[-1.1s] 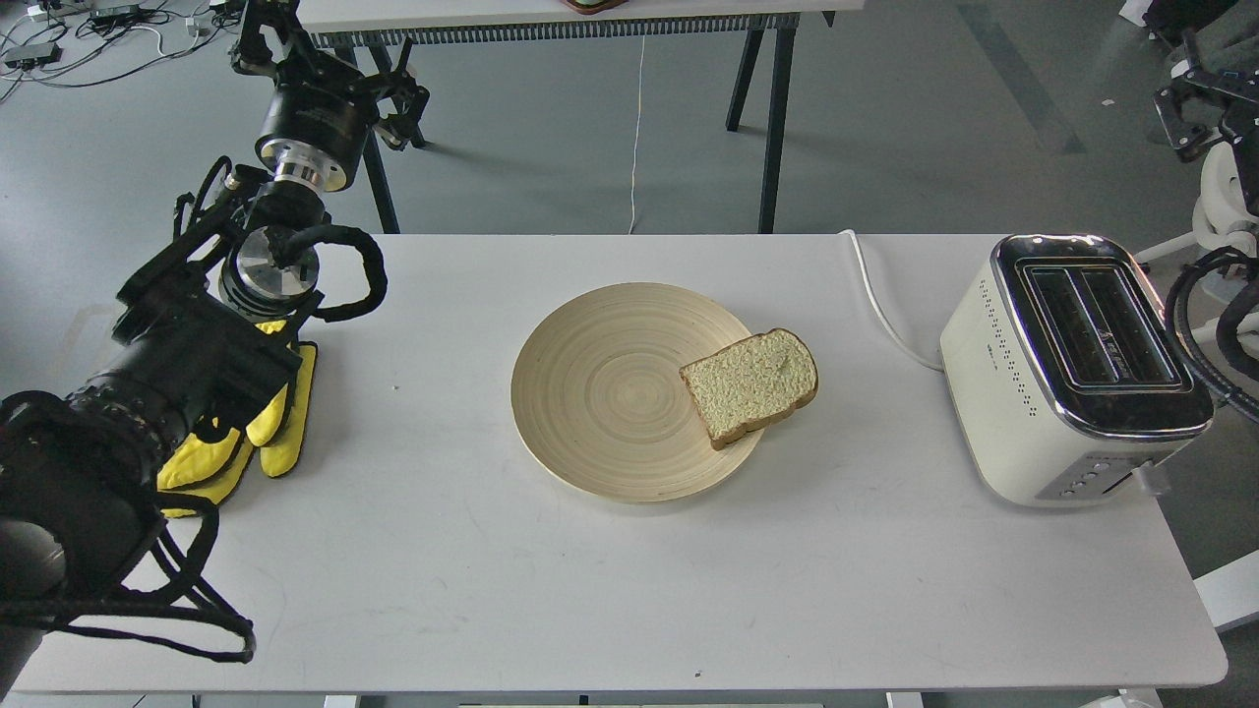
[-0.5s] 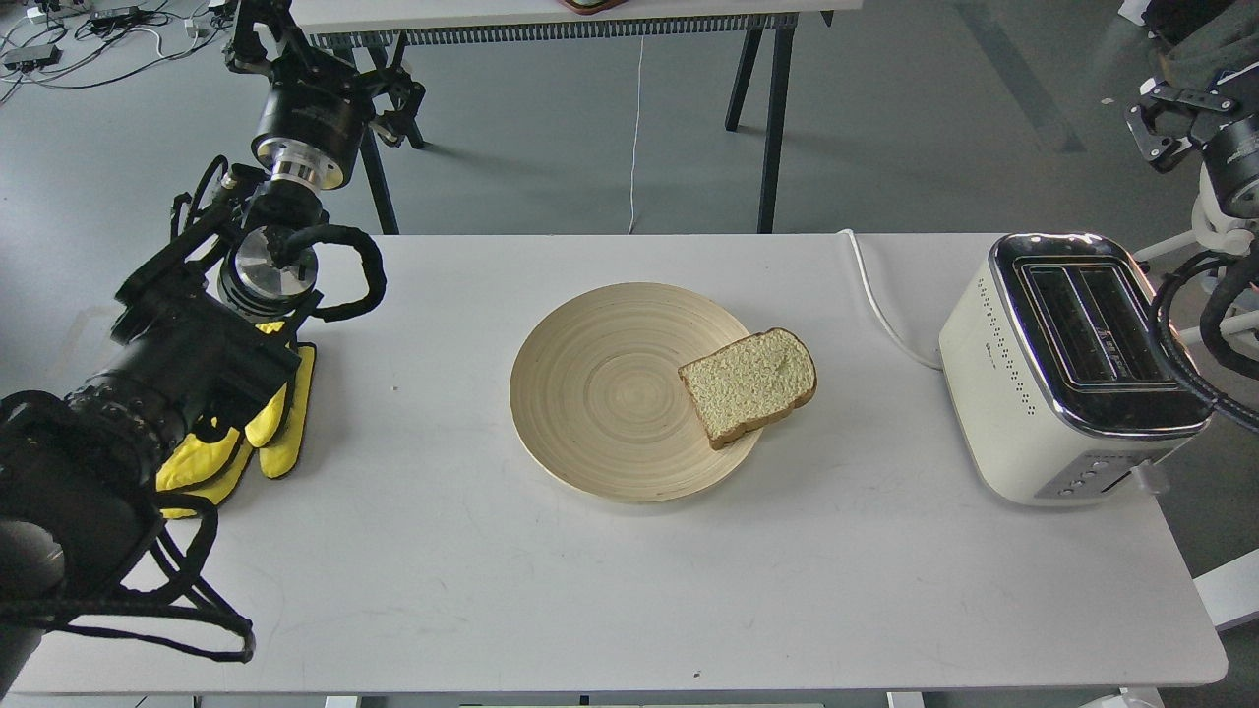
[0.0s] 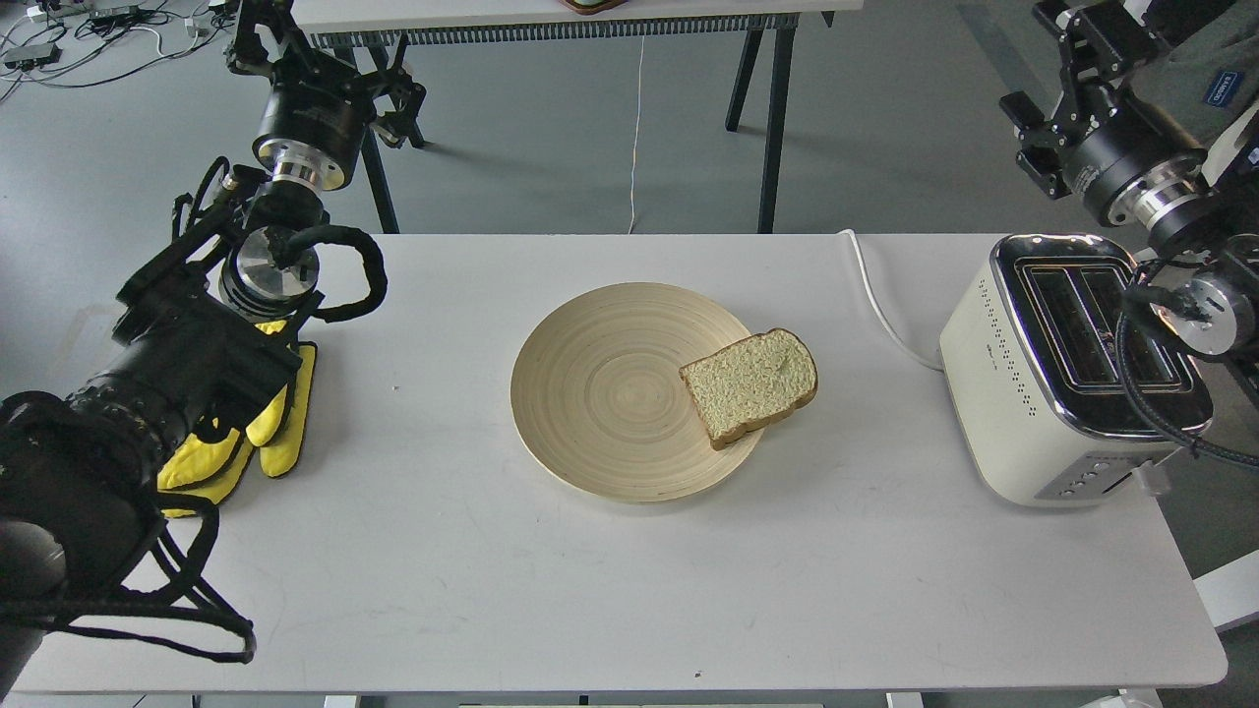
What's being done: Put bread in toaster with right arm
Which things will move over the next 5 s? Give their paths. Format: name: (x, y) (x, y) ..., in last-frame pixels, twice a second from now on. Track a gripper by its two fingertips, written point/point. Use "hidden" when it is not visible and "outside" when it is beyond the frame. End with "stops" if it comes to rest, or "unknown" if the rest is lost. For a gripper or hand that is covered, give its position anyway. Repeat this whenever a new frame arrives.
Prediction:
slice of bread: (748, 385) (748, 385) (748, 385) (747, 385) (749, 364) (841, 253) (1080, 210) (1121, 281) (1137, 288) (1126, 299) (1082, 317)
robot's right gripper: (1054, 6)/(1017, 92) (794, 184)/(836, 208) (763, 318)/(812, 318) (763, 364)/(800, 367) (782, 353)/(786, 354) (840, 196)/(844, 197) (1112, 156)/(1117, 157) (1155, 235)/(1161, 235) (1175, 239)/(1182, 239) (1159, 255)/(1190, 255) (1088, 236)/(1168, 239)

